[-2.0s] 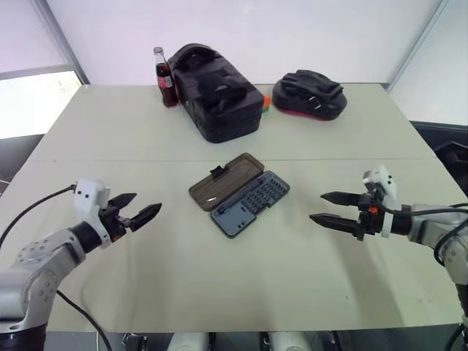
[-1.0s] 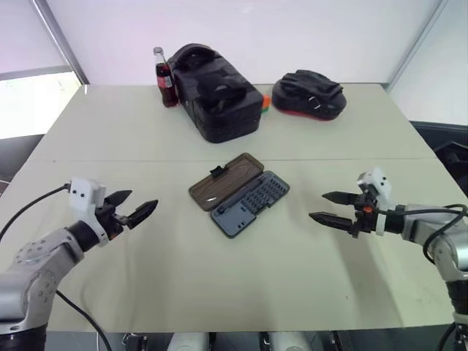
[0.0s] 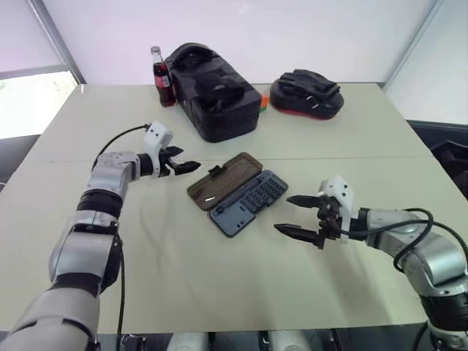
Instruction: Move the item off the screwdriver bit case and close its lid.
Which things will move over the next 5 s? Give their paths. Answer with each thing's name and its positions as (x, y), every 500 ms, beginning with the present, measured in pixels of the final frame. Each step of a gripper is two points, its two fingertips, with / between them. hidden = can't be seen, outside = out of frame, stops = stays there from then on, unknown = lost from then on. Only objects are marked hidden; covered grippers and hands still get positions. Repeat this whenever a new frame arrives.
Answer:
screwdriver bit case with translucent lid: (239, 195) (239, 195) (236, 199) (231, 213) (229, 230) (235, 220) (238, 221) (244, 227) stops
left gripper: (184, 151)/(201, 164) (203, 167)/(216, 185) (210, 180)/(208, 186) (209, 186)/(206, 192) (215, 197)/(212, 203) (218, 188)/(215, 194) (223, 188)/(219, 195) (226, 193)/(222, 199) (225, 179)/(224, 200) (204, 139)/(213, 163) (208, 178)/(213, 195)
right gripper: (286, 199)/(273, 225) (288, 199)/(274, 224) (293, 195)/(279, 221) (295, 197)/(281, 223) (295, 204)/(283, 232) (295, 203)/(284, 233) (298, 203)/(287, 233) (297, 201)/(286, 231) (296, 203)/(286, 232) (294, 201)/(284, 230) (282, 192)/(273, 219)

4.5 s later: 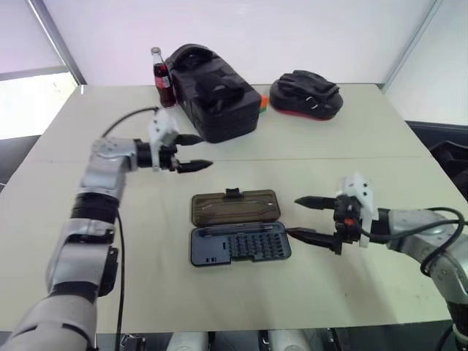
left gripper: (204, 139)/(213, 163) (208, 178)/(213, 195) (212, 218)/(213, 226) (216, 249)/(214, 252) (215, 247)/(213, 249) (216, 244)/(214, 246) (217, 242)/(214, 244) (218, 240)/(216, 242) stops
right gripper: (294, 201)/(284, 230) (282, 192)/(273, 219) (270, 182)/(261, 207) (260, 178)/(254, 197) (259, 188)/(256, 193) (260, 192)/(257, 190) (264, 185)/(262, 185) (265, 180)/(265, 187) (250, 178)/(254, 197) (249, 192)/(248, 191) (249, 192)/(248, 191)

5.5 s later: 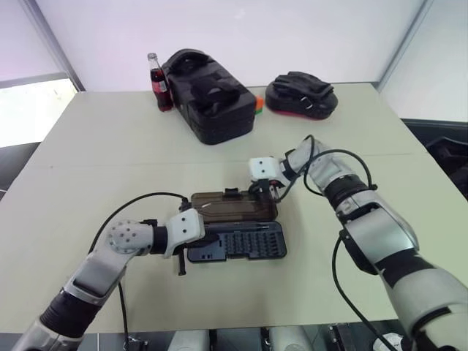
screwdriver bit case with translucent lid: (236, 227) (233, 222) (233, 222) (233, 222) (234, 222) (237, 222) (239, 222) (240, 221) (240, 218) (241, 214) (241, 214)
left gripper: (220, 237)/(218, 239) (221, 235)/(219, 237) (221, 235)/(219, 237) (219, 235)/(217, 237) (218, 235)/(216, 237) (217, 234)/(215, 236) (216, 233)/(214, 235) (216, 231)/(214, 233) (217, 228)/(215, 230) (224, 220)/(222, 223) (198, 171)/(196, 174)
right gripper: (249, 192)/(248, 191) (260, 173)/(260, 175) (263, 169)/(263, 181) (260, 166)/(257, 183) (261, 169)/(257, 185) (264, 178)/(261, 187) (268, 186)/(266, 189) (271, 185)/(270, 186) (274, 180)/(273, 182) (276, 177)/(275, 179) (278, 176)/(276, 178)

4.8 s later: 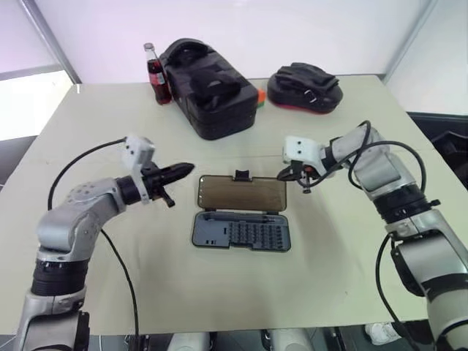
screwdriver bit case with translucent lid: (241, 214) (241, 214) (243, 217) (244, 220) (245, 229) (246, 235) (246, 235) (245, 234) (246, 230) (239, 233) (247, 231)
left gripper: (195, 165)/(193, 168) (202, 179)/(201, 182) (212, 189)/(210, 192) (219, 186)/(218, 190) (222, 215)/(221, 218) (226, 189)/(224, 192) (245, 181)/(243, 184) (259, 203)/(257, 205) (259, 210)/(257, 212) (251, 213)/(249, 215) (263, 196)/(260, 199)
right gripper: (278, 176)/(276, 178) (277, 176)/(276, 178) (275, 167)/(274, 187) (282, 152)/(277, 184) (294, 148)/(286, 179) (280, 184)/(277, 198) (256, 237)/(256, 240) (239, 253)/(240, 256) (238, 245)/(240, 248) (230, 248)/(232, 251) (244, 242)/(245, 245)

